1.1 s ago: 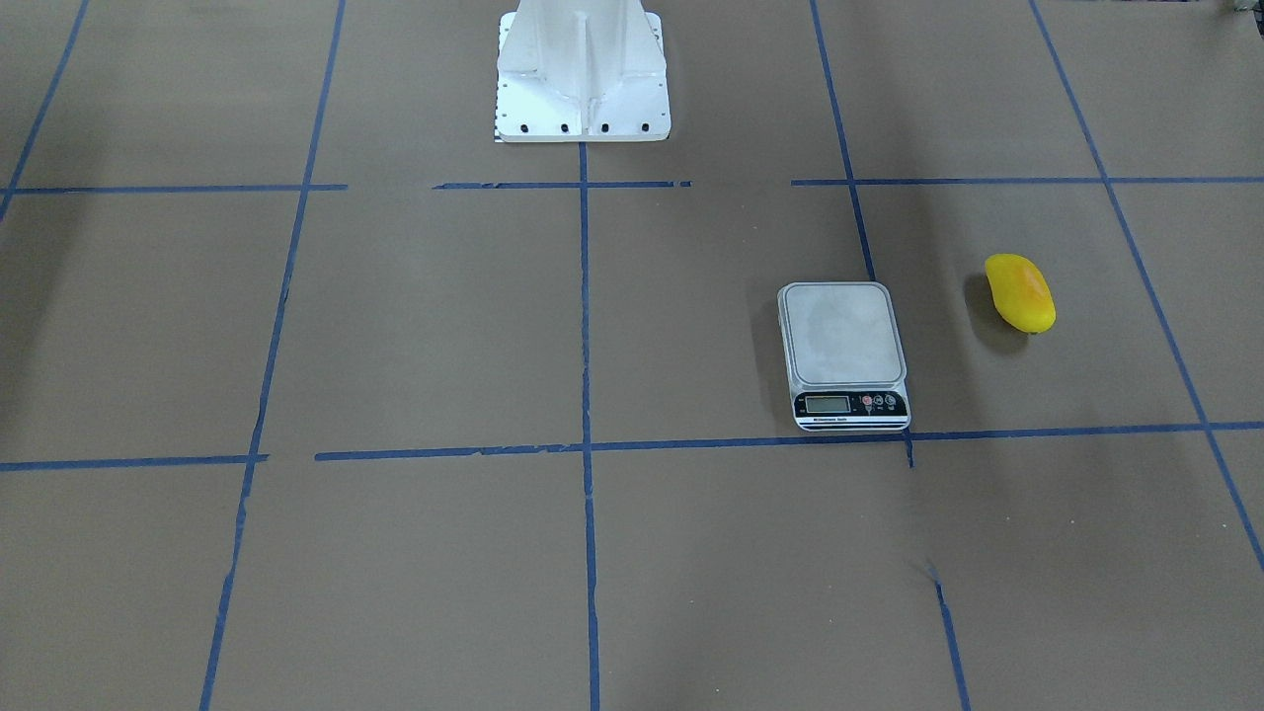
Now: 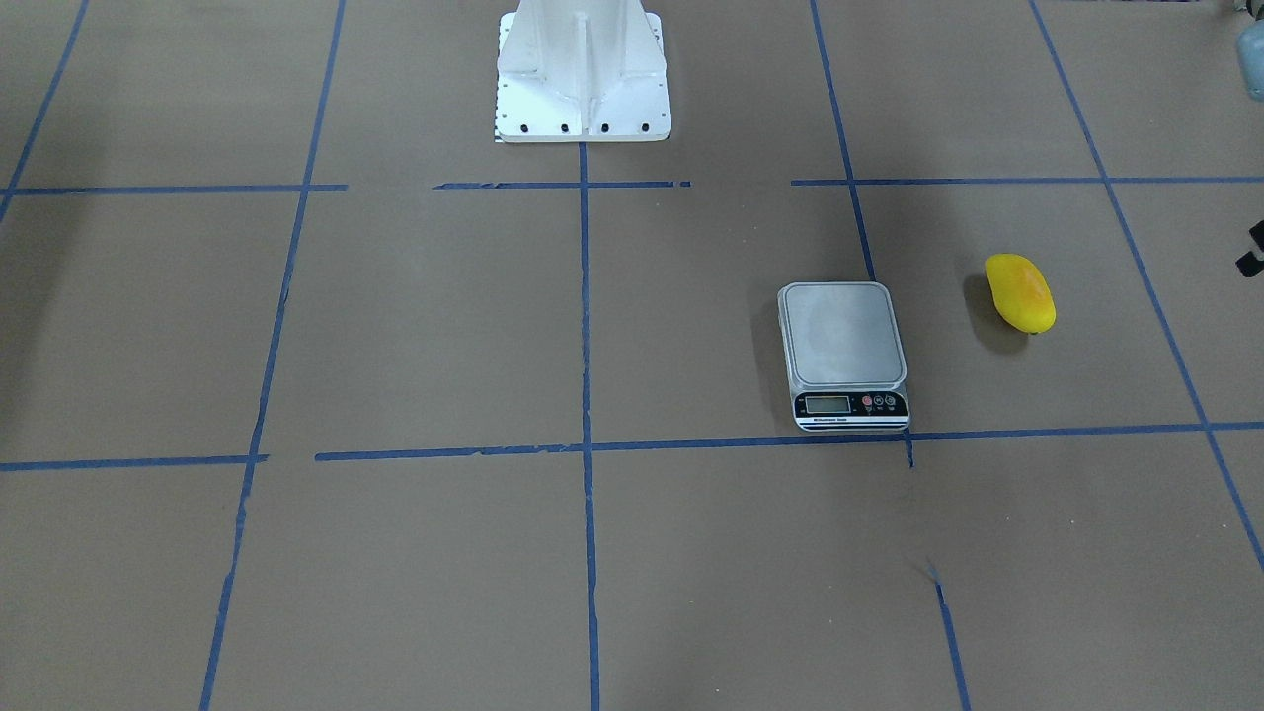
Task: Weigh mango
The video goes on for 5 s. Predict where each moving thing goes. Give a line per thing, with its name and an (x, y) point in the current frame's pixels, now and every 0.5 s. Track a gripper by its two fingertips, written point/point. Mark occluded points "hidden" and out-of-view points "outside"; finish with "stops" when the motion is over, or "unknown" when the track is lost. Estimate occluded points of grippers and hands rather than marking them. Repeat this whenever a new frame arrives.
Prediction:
yellow mango: (1021, 292) (1019, 292) (1017, 292) (1015, 292) (1014, 270) (983, 280) (946, 298) (911, 312) (876, 326) stops
robot's left gripper: outside/(1244, 270) (1156, 287)/(1096, 292) (1060, 296)/(1003, 304) (1035, 308)/(984, 315) (1030, 295)/(991, 299) (1020, 282)/(976, 287) (945, 331)/(897, 337) (900, 350)/(855, 355) (888, 348)/(844, 354) (901, 343)/(837, 349) (964, 346)/(893, 352)

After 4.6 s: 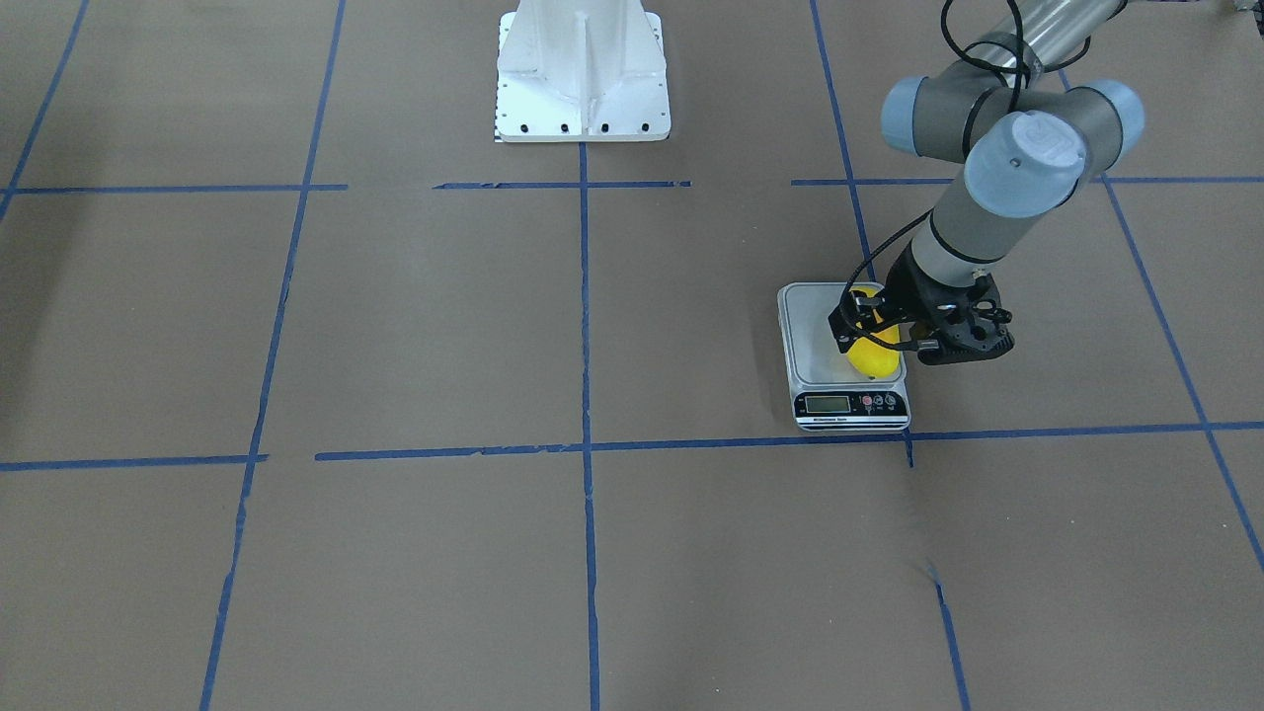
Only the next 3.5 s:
robot's left gripper: (909, 341)/(842, 348) (1006, 349)/(931, 354) (1259, 350)/(1165, 342) outside outside stops

